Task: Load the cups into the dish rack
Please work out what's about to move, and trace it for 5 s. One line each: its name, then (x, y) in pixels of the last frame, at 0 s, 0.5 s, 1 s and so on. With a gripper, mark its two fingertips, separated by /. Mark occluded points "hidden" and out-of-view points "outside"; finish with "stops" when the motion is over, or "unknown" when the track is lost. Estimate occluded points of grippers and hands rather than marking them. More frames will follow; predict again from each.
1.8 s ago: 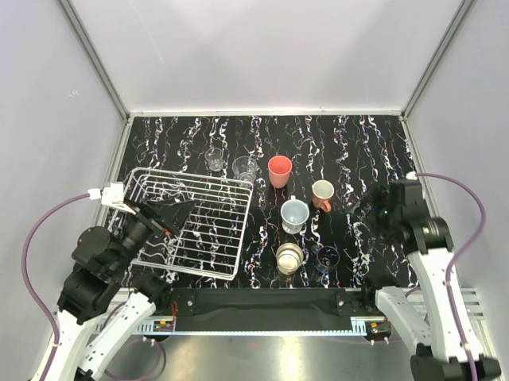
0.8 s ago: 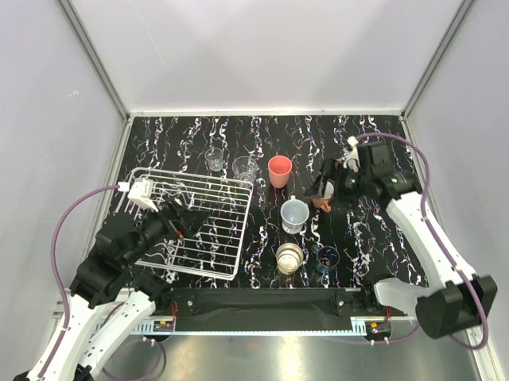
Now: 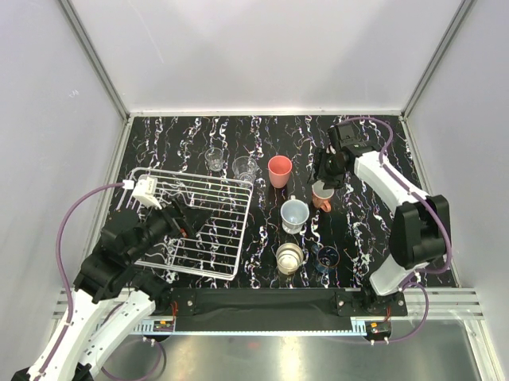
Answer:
orange mug: (322, 195) (322, 197) (325, 195) (318, 186) (310, 177) (305, 169) (305, 167) (306, 165) (293, 165) (236, 161) hidden
robot's left gripper: (191, 211)/(211, 211) (194, 212)/(213, 212) (200, 212)/(218, 213) (217, 211)/(231, 214) (263, 208)/(272, 219) (290, 196)/(296, 217) (301, 178)/(305, 193) (307, 178)/(308, 182) (301, 180)/(302, 182) (232, 173)/(235, 173) (188, 200)/(192, 200)
robot's right gripper: (309, 183)/(324, 187) (310, 186)/(319, 188) (315, 188)/(318, 189) (321, 167)/(321, 168) (309, 158)/(309, 158) (312, 162)/(312, 163) (312, 160)/(312, 161) (314, 160)/(313, 160) (315, 164)/(314, 168) (313, 175)/(322, 181) (319, 189)/(331, 193)

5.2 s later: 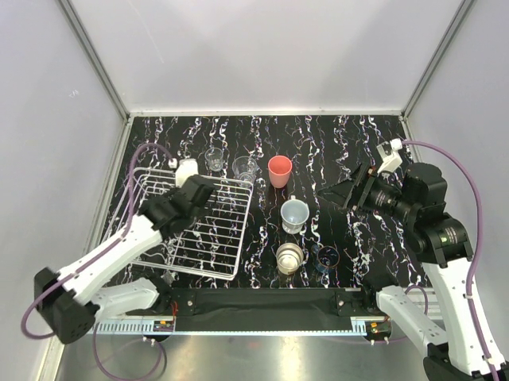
robot's left gripper: (194, 206)/(197, 206) (203, 209)/(206, 209) (202, 209)/(205, 208) (193, 212)/(212, 208) (190, 204)/(214, 197) (194, 201)/(217, 195) (196, 202)/(219, 197) (197, 203)/(219, 198) (201, 207)/(223, 203) (205, 206)/(226, 203) (206, 206)/(227, 202)
robot's right gripper: (319, 192)/(332, 196) (320, 198)/(333, 202) (319, 202)/(332, 207) (317, 205)/(331, 211) (319, 225)/(334, 233) (320, 234)/(335, 244) (319, 233)/(331, 247) (322, 234)/(332, 250) (322, 235)/(330, 250) (323, 241)/(329, 254) (325, 248)/(326, 250)

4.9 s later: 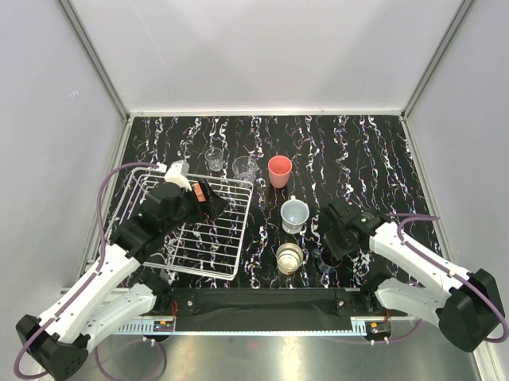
dark blue mug: (328, 259) (325, 245) (306, 207) (290, 184) (283, 180) (284, 179) (281, 178) (267, 184) (238, 192) hidden hidden
robot's left gripper: (206, 206)/(227, 202) (213, 205)/(233, 202) (242, 201)/(254, 199) (265, 209)/(268, 202) (286, 208)/(286, 202) (290, 198)/(290, 194) (289, 196)/(289, 195) (268, 200)/(270, 199) (225, 200)/(229, 199) (223, 211)/(227, 211) (224, 214)/(228, 214)
robot's right gripper: (325, 248)/(326, 250) (322, 236)/(323, 238) (309, 208)/(310, 208) (292, 190)/(293, 188) (287, 186)/(288, 185) (288, 189)/(288, 187) (288, 188)/(288, 187) (285, 195)/(297, 183) (311, 193)/(332, 193) (308, 202)/(332, 204) (309, 206)/(333, 208)

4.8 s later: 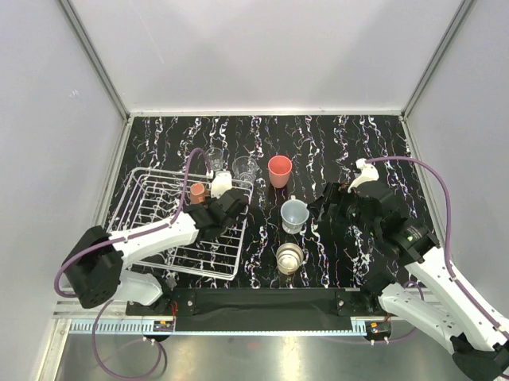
small clear glass: (214, 159) (214, 159) (214, 159) (214, 159) (214, 159) (214, 159) (214, 159) (214, 159) (214, 159) (215, 157) (215, 144)
robot's left gripper: (225, 212)/(228, 212) (220, 214)/(224, 214) (218, 213)/(229, 212) (214, 210)/(235, 208) (209, 207)/(231, 204) (188, 146)/(202, 142) (197, 143)/(208, 141) (203, 147)/(213, 146) (202, 151)/(212, 150) (205, 158)/(211, 157) (207, 153)/(208, 153)
robot's right gripper: (309, 205)/(333, 207) (305, 208)/(328, 210) (299, 211)/(323, 213) (294, 210)/(317, 212) (291, 223)/(311, 223) (283, 201)/(305, 201) (288, 205)/(310, 204) stops

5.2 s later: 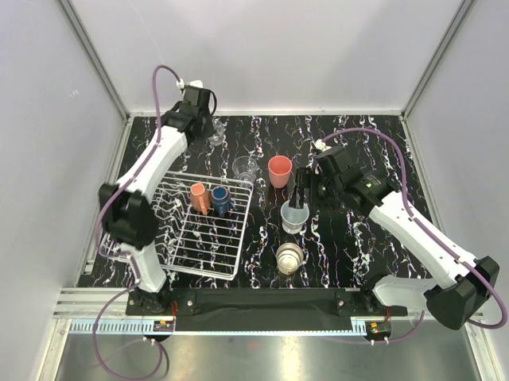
small clear glass: (215, 133) (284, 180) (322, 236) (327, 248) (327, 249) (327, 249) (327, 249) (327, 249) (328, 245) (325, 214) (311, 172)
robot's left gripper: (207, 133)/(208, 133) (279, 171)/(279, 172) (318, 231)/(319, 232) (322, 241)/(322, 241) (316, 238)/(329, 246) (310, 221)/(327, 232) (288, 196)/(308, 207) (283, 197)/(302, 207) (280, 195)/(301, 204) (279, 188)/(296, 190) (284, 180)/(296, 179)
robot's right gripper: (291, 204)/(315, 205) (365, 189)/(385, 204) (364, 196)/(382, 212) (353, 205)/(371, 221) (354, 209)/(372, 226) (337, 226)/(354, 238) (334, 249)/(349, 260) (331, 252)/(342, 260) (332, 251)/(336, 253) (334, 233)/(334, 233) (317, 178)/(317, 178)

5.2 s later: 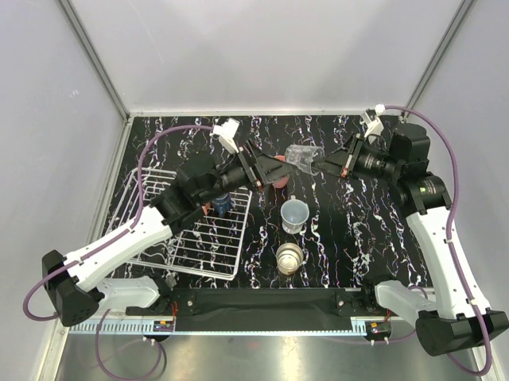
small clear glass: (305, 159) (305, 148) (305, 149) (306, 151) (291, 154) (199, 158) hidden hidden hidden hidden hidden
robot's left gripper: (287, 172)/(295, 166) (289, 152)/(286, 139) (295, 145)/(293, 136) (296, 144)/(298, 136) (284, 148)/(290, 143) (179, 152)/(194, 145) (133, 180)/(148, 173) (131, 184)/(146, 180) (138, 185)/(153, 185) (141, 186)/(155, 185) (143, 186)/(157, 186)
robot's right gripper: (313, 165)/(313, 165) (311, 152)/(311, 152) (311, 151)/(311, 151) (310, 153)/(310, 153) (307, 159)/(314, 159) (309, 179)/(323, 182) (306, 194)/(319, 198) (305, 200)/(316, 204) stops

